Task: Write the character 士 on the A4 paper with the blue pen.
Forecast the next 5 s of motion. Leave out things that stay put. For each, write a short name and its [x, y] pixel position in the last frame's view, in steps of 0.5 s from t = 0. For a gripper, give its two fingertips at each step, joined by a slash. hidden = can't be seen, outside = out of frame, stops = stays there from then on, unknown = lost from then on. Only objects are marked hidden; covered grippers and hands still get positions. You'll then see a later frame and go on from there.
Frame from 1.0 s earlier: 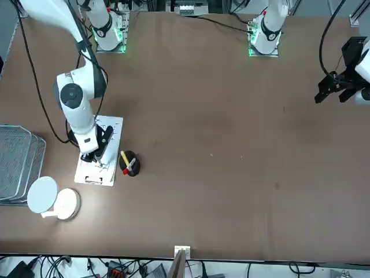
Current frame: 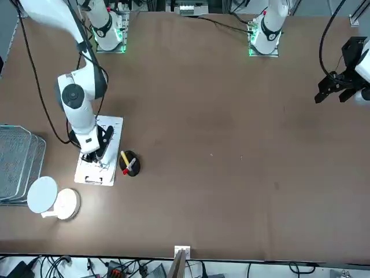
blue pen: [98, 158] [98, 159] [98, 159] [99, 158] [101, 156] [101, 156] [94, 157] [87, 158] [91, 158] [103, 157] [116, 156]
left gripper: [99, 158]/[95, 160] [100, 158]/[96, 160] [100, 158]/[96, 160] [101, 157]/[97, 159] [102, 155]/[98, 158] [102, 156]/[98, 158] [96, 154]/[91, 158] [89, 153]/[83, 159] [93, 152]/[86, 157] [104, 151]/[98, 155] [117, 151]/[112, 154]

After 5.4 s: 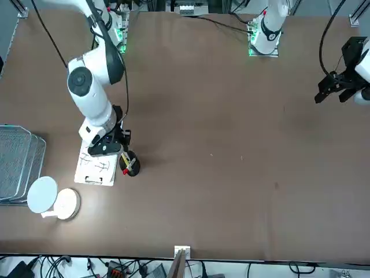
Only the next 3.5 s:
left gripper: [127, 150]/[123, 152] [130, 154]/[126, 156] [132, 156]/[128, 159] [133, 158]/[128, 160] [136, 157]/[125, 161] [125, 157]/[114, 163] [103, 158]/[90, 161] [73, 152]/[55, 148]

